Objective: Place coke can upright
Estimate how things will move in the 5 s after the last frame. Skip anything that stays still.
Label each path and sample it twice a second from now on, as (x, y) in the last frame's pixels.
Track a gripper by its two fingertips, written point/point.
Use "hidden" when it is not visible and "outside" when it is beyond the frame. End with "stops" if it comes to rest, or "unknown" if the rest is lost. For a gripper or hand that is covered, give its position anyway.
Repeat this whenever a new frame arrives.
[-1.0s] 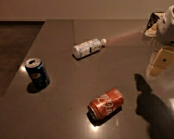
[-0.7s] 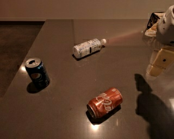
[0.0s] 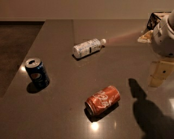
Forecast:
red Coca-Cola can: (103, 101) (104, 102) (105, 103) (105, 104) (105, 104) (105, 103) (106, 97) (108, 89) (110, 81) (111, 69) (111, 65)
robot gripper: (138, 40)/(151, 87) (126, 53)/(145, 100) (114, 67)/(138, 114) (103, 77)/(131, 124) (93, 81)/(123, 127) (88, 85)/(114, 125) (89, 83)/(111, 116) (94, 77)/(110, 105) (99, 71)/(109, 93) (101, 62)/(108, 81) (103, 56)/(105, 75)

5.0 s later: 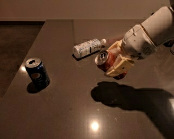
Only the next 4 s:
red Coca-Cola can: (111, 65) (111, 63) (111, 64) (110, 67) (108, 70) (108, 72) (108, 72) (108, 74) (107, 75)
robot gripper: (103, 56)/(105, 75) (104, 54)/(103, 71) (106, 53)/(102, 69) (105, 56)/(101, 71) (105, 59)/(100, 74) (105, 61)/(100, 76) (106, 62)/(100, 76) (109, 58)/(102, 83) (111, 55)/(103, 91)

